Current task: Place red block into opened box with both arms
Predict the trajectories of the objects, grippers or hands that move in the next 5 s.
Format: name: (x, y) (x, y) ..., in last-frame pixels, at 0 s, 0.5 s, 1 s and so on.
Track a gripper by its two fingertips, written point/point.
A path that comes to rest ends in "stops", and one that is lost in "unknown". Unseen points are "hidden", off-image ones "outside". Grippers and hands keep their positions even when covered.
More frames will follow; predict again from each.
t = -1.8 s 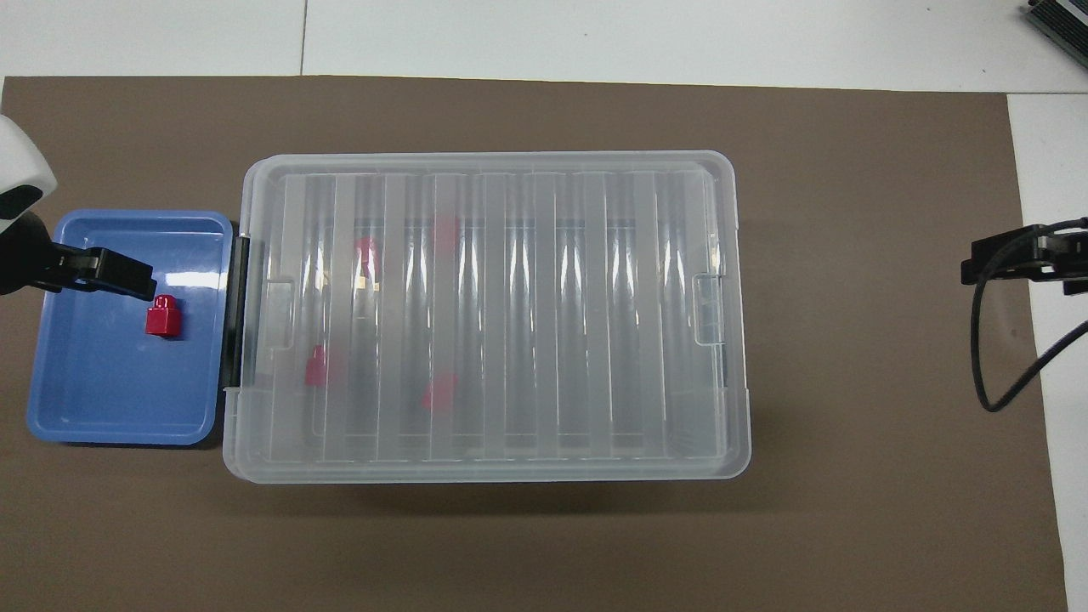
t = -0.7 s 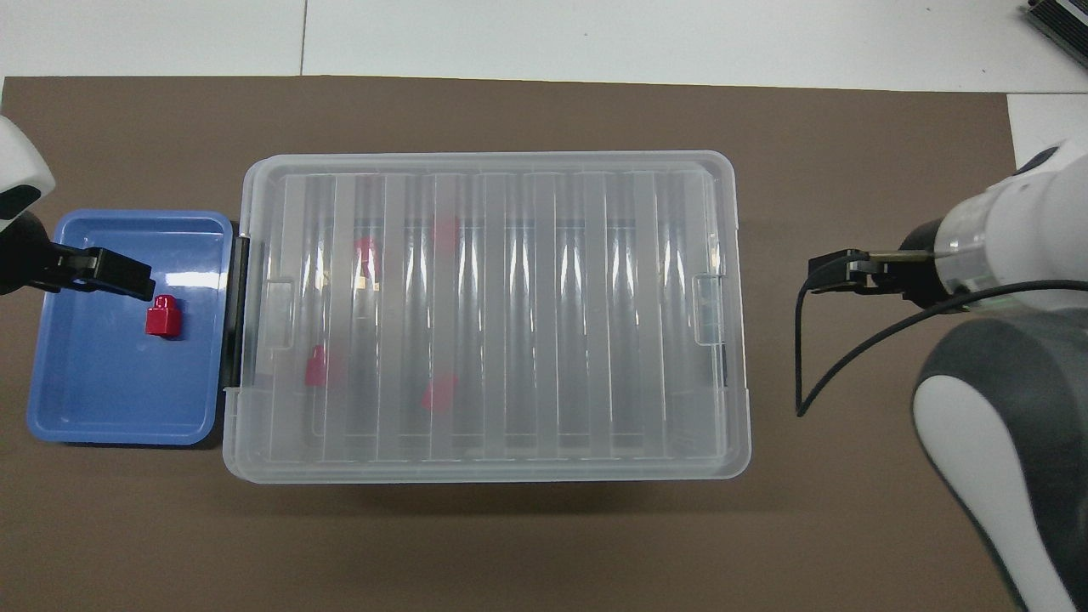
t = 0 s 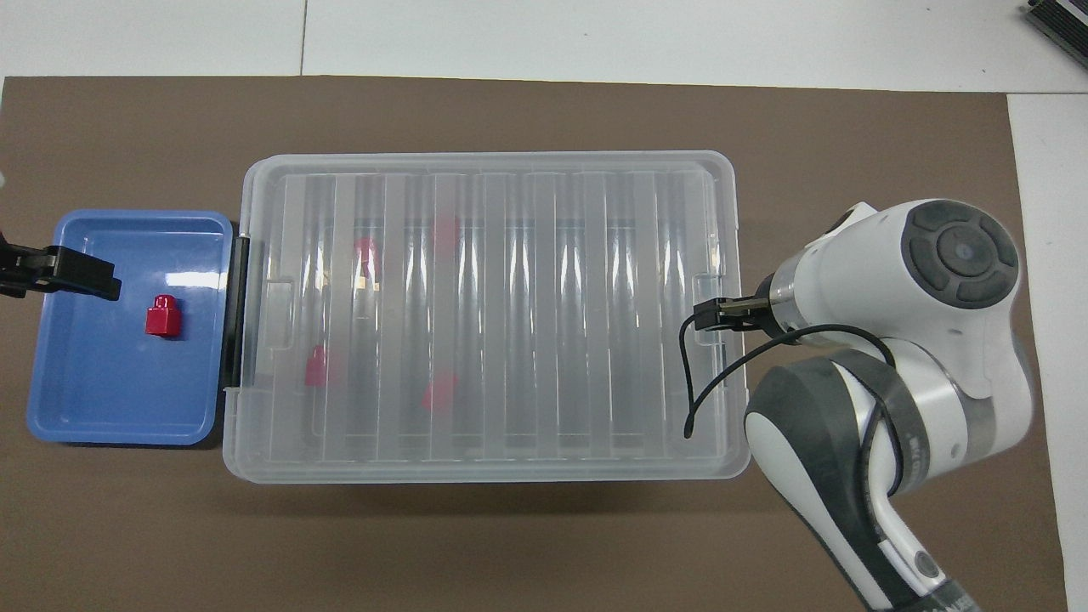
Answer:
clear plastic lid: (488, 316) (488, 316) (497, 316) (520, 316) (548, 316) (567, 316) (593, 316) (616, 317) (636, 318) stops
red block: (163, 316) (163, 316) (163, 316) (163, 316) (163, 316) (163, 316) (163, 316) (158, 316) (153, 316) (151, 315) (142, 302)
robot's left gripper: (111, 288)/(22, 286) (76, 293)/outside (71, 295)/outside (103, 301)/(27, 301) (127, 289)/(56, 290) (158, 289)/(92, 289) (179, 311)/(118, 311) (180, 311)/(121, 316) (164, 310)/(141, 312) (165, 311)/(142, 313) (147, 290)/(121, 292)
robot's right gripper: (784, 318)/(712, 321) (790, 320)/(719, 323) (806, 317)/(735, 321) (827, 312)/(756, 317) (852, 308)/(781, 314) (883, 305)/(813, 311) (900, 305)/(830, 312) (913, 305)/(843, 314) (934, 306)/(863, 316) stops

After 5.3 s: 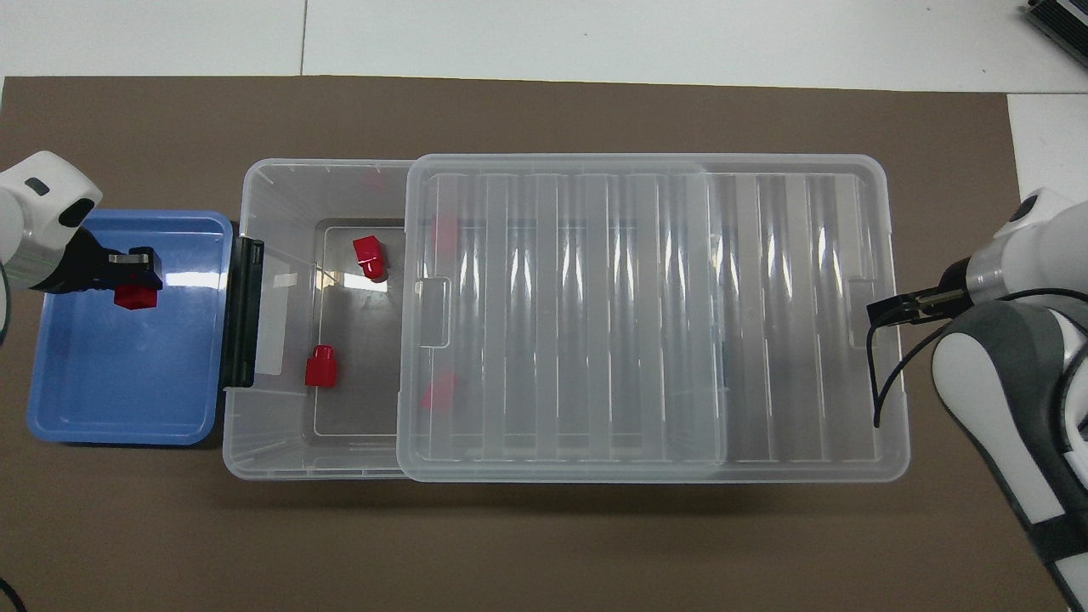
red block: (136, 289) (225, 274) (282, 277) (321, 290) (332, 301) (339, 311) (354, 315) (373, 319) stops
robot's left gripper: (166, 271)/(138, 275) (249, 260)/(220, 268) (294, 260)/(266, 269) (334, 274)/(308, 282) (345, 290)/(321, 298) (350, 297)/(327, 305) (385, 305)/(363, 313) (381, 305)/(359, 312) (381, 311)/(359, 318) (381, 310)/(360, 317) (389, 308)/(350, 319)
robot's right gripper: (949, 307)/(879, 318) (955, 308)/(884, 319) (962, 302)/(887, 309) (1027, 289)/(939, 287) (1082, 301)/(990, 292) stops

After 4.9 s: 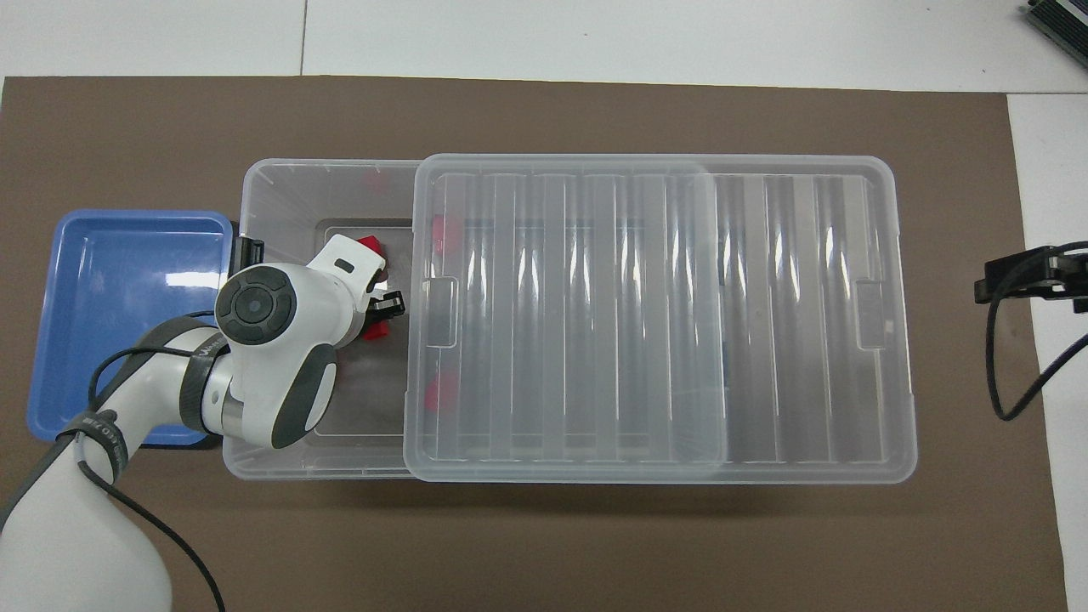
robot's left gripper: (385, 308)/(355, 317) (395, 307)/(339, 323) (391, 303)/(334, 318) (383, 301)/(323, 316) (360, 296)/(292, 311) (318, 291)/(244, 304) (213, 299)/(131, 305) (108, 313)/(26, 312) (66, 305)/outside (68, 294)/outside (146, 300)/(56, 290)
robot's right gripper: (1075, 302)/(983, 293) (1077, 299)/(986, 290) (1084, 297)/(992, 287) (1084, 297)/(992, 287) (1084, 297)/(992, 287) (1084, 297)/(992, 287) (1084, 297)/(992, 287) (1084, 297)/(992, 287) (1084, 297)/(992, 287) (1084, 297)/(992, 287) (1033, 283)/(974, 280)

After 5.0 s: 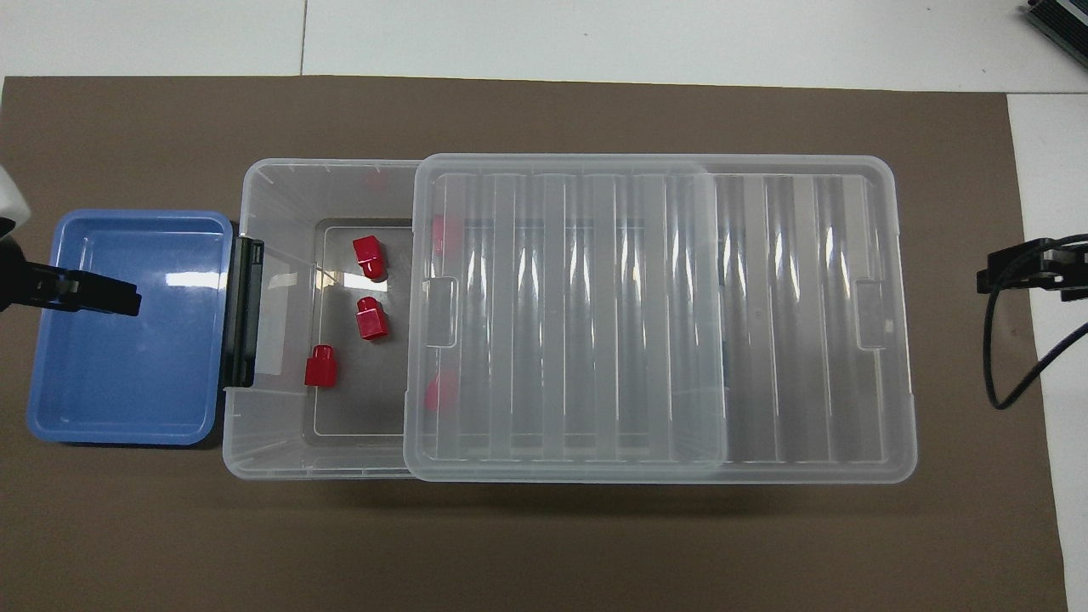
clear plastic lid: (658, 318) (658, 318) (658, 318) (658, 318) (643, 318) (607, 318) (559, 318) (533, 318) (514, 318) (501, 318) (500, 318)
robot's right gripper: (1039, 284)/(976, 280) (960, 284)/(960, 284) (936, 287)/(936, 287) (902, 285)/(902, 285) (874, 284)/(873, 284) (839, 285)/(839, 285) (804, 284)/(804, 284) (778, 281)/(777, 281) (760, 280)/(760, 280) (747, 282)/(746, 282) (747, 282)/(746, 282)

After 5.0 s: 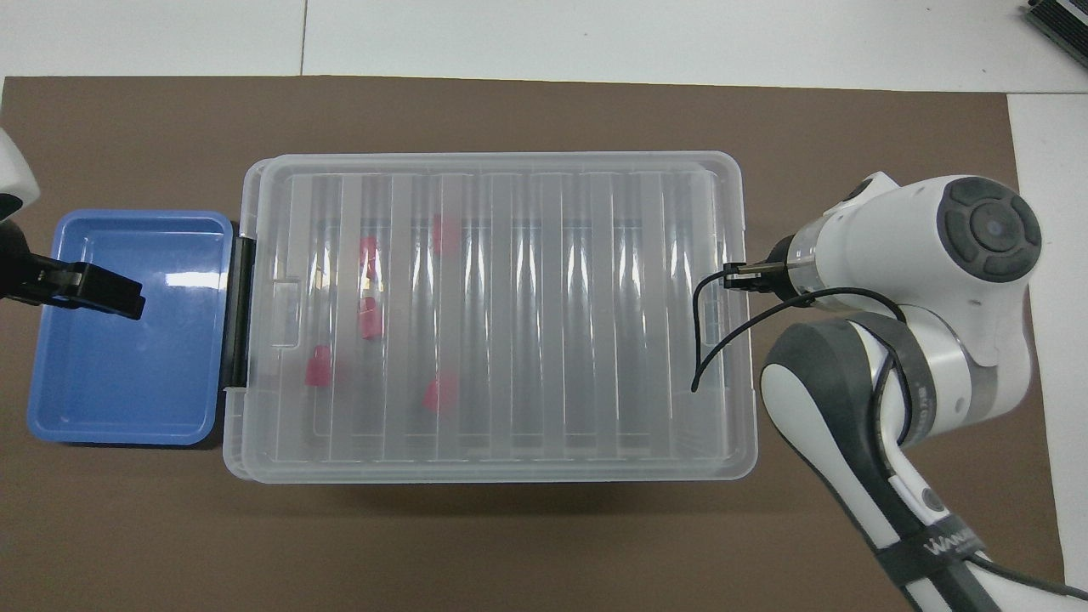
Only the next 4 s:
robot's right gripper: (747, 282)/(746, 282) (793, 274)/(768, 274) (948, 274)/(867, 266) (1061, 294)/(971, 275) (1061, 301)/(972, 282) (1052, 295)/(959, 279) stops

